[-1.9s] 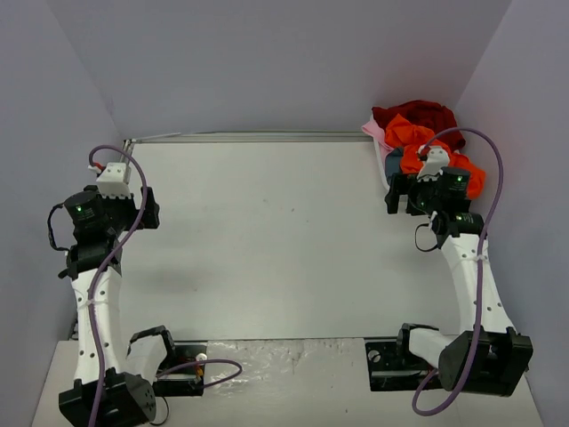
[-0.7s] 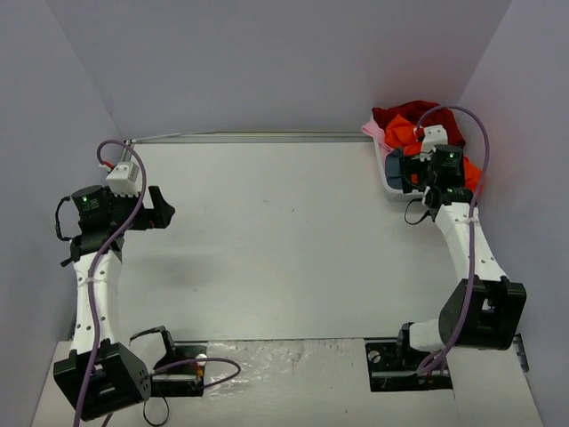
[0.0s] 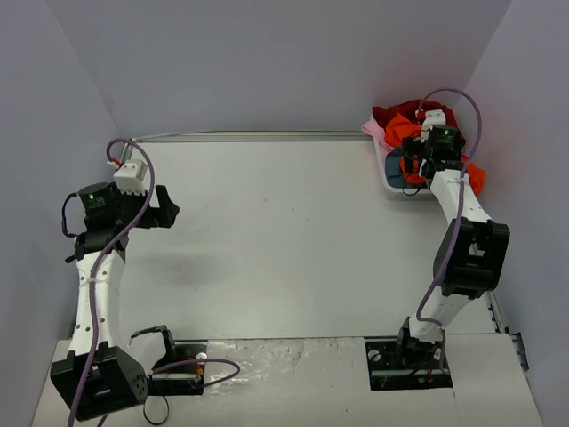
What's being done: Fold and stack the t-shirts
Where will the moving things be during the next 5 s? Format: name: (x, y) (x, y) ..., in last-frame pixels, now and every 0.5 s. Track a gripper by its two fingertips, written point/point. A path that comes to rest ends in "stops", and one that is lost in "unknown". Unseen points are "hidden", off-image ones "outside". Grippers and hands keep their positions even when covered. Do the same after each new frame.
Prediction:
orange t-shirt: (432, 158) (432, 158) (432, 158) (430, 155) (431, 153) (423, 147) (415, 141) (365, 147) (310, 211) (271, 257) (271, 257)
robot's left gripper: (148, 210)/(177, 212) (149, 211)/(178, 214) (149, 212)/(177, 214) (149, 212)/(177, 215) (148, 212)/(177, 215) (149, 214)/(177, 216) (149, 214)/(177, 217) (149, 214)/(177, 217) (149, 215)/(177, 217) (155, 217)/(182, 221) (193, 226)/(211, 237)
robot's right gripper: (416, 164)/(446, 161) (431, 171)/(440, 171) (437, 174)/(437, 174) (455, 148)/(455, 148) (458, 144)/(458, 144) (483, 105)/(483, 105) (440, 81)/(440, 81) (383, 81)/(383, 81) (339, 138)/(354, 126) (347, 178)/(364, 168) (345, 196)/(361, 186)

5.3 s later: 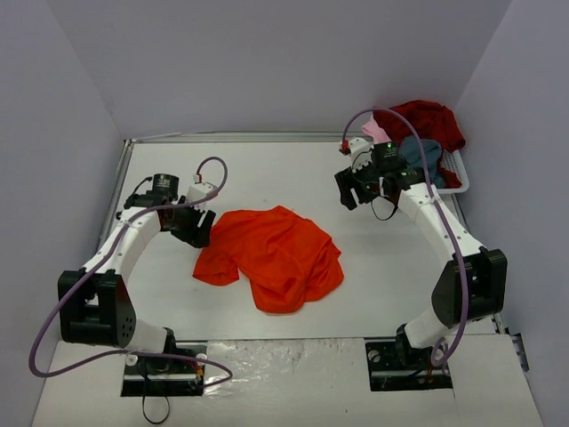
orange t-shirt: (271, 257) (271, 257) (271, 257) (272, 256) (271, 251) (272, 244) (287, 242) (295, 242) stops
robot's left gripper: (194, 239)/(207, 247) (200, 252)/(210, 259) (197, 255)/(206, 261) (207, 262)/(207, 262) (196, 206)/(196, 206) (247, 182)/(247, 182) (309, 182)/(311, 184) (284, 202)/(299, 223) (230, 216)/(250, 233) (227, 226)/(247, 242) (225, 232)/(244, 249)
robot's right gripper: (343, 201)/(359, 191) (342, 202)/(357, 192) (340, 208)/(354, 197) (342, 217)/(354, 207) (345, 222)/(357, 213) (360, 213)/(372, 206) (379, 206)/(393, 201) (376, 203)/(391, 197) (336, 206)/(347, 198) (328, 202)/(338, 194) (337, 205)/(337, 205)

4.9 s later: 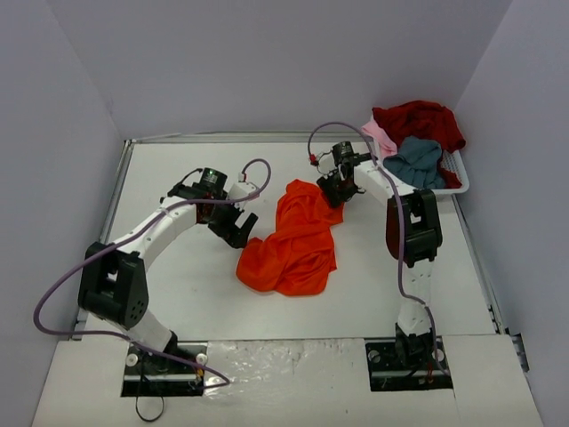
orange t-shirt: (295, 242) (295, 242) (297, 241) (299, 240) (301, 240) (292, 229) (275, 211) (280, 191) (245, 225) (241, 230) (241, 230)
robot's left gripper: (225, 232)/(244, 248) (229, 238)/(246, 255) (246, 259)/(257, 281) (252, 267)/(262, 289) (264, 271)/(273, 291) (262, 276)/(262, 276) (210, 216)/(210, 216) (194, 181)/(194, 181) (184, 210)/(193, 219) (193, 229)/(210, 248) (192, 224)/(212, 242)
robot's right gripper: (333, 206)/(339, 202) (340, 204)/(340, 204) (350, 198)/(350, 198) (352, 198)/(352, 198) (352, 198)/(352, 198) (355, 198)/(355, 198) (372, 155)/(372, 155) (386, 133)/(386, 133) (398, 145)/(403, 143) (339, 184)/(345, 180) (329, 206)/(336, 201)

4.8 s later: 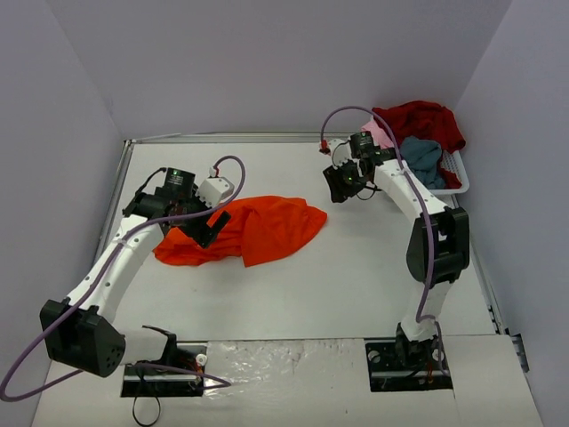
orange t-shirt: (241, 230) (241, 230) (241, 230) (246, 230) (252, 230) (270, 225) (271, 225) (271, 225) (270, 225) (267, 224) (266, 204)
robot's left gripper: (192, 224)/(213, 242) (191, 224)/(212, 242) (189, 228)/(211, 245) (189, 229)/(210, 246) (187, 234)/(208, 251) (185, 243)/(201, 256) (183, 248)/(194, 257) (185, 247)/(192, 253) (188, 248)/(188, 248) (177, 233)/(177, 233) (164, 185)/(164, 185)
robot's right gripper: (333, 199)/(339, 195) (327, 211)/(333, 206) (321, 222)/(326, 218) (321, 226)/(321, 226) (333, 218)/(333, 218) (355, 208)/(355, 208) (354, 208)/(354, 208) (354, 209)/(354, 209) (354, 209)/(354, 209) (356, 205)/(356, 205) (371, 143)/(371, 143)

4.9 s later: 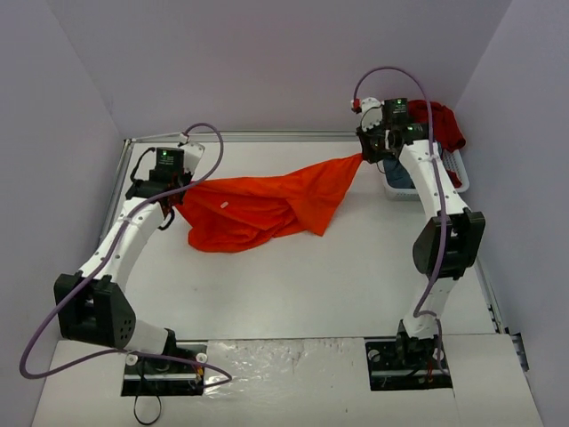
orange t-shirt: (264, 205) (273, 204) (281, 203) (285, 185) (284, 158) (285, 193) (292, 246) stops
robot's left gripper: (168, 194)/(168, 194) (147, 174)/(147, 174) (140, 184)/(140, 184) (167, 164)/(167, 164) (156, 118)/(156, 118) (164, 240)/(168, 242) (177, 209)/(196, 229) (205, 204)/(213, 210) (216, 192)/(216, 192) (220, 192)/(220, 192) (218, 201)/(218, 201)
robot's right gripper: (365, 158)/(365, 158) (389, 134)/(389, 134) (402, 144)/(402, 144) (379, 120)/(379, 120) (391, 82)/(391, 82) (390, 198)/(392, 197) (373, 190)/(386, 185) (366, 197)/(366, 197) (361, 198)/(361, 198) (361, 199)/(361, 199) (358, 186)/(358, 186)

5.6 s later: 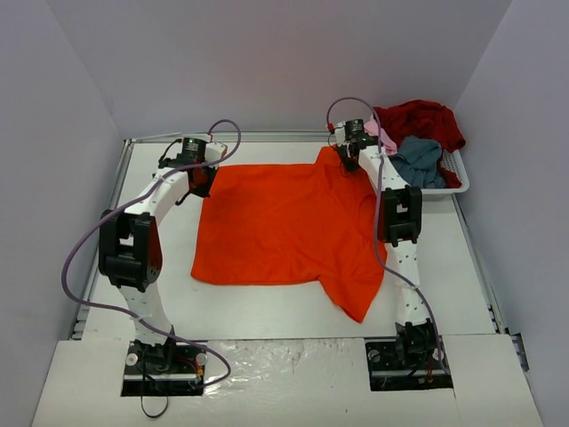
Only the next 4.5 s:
orange t-shirt: (293, 228) (293, 228) (293, 228) (293, 228) (293, 228) (292, 220) (291, 214) (289, 208) stops
robot's left gripper: (204, 196)/(204, 196) (196, 190)/(201, 192) (199, 198)/(199, 198) (225, 221)/(225, 221) (228, 225)/(228, 225) (227, 223)/(227, 223) (218, 214)/(218, 214) (221, 200)/(221, 200) (215, 191)/(215, 191) (210, 188)/(210, 188)
robot's right gripper: (349, 170)/(349, 170) (346, 163)/(350, 160) (358, 150)/(358, 150) (362, 196)/(362, 196) (356, 209)/(356, 209) (352, 200)/(352, 200) (347, 189)/(347, 189) (342, 184)/(342, 184) (338, 181)/(338, 181) (337, 176)/(342, 173)

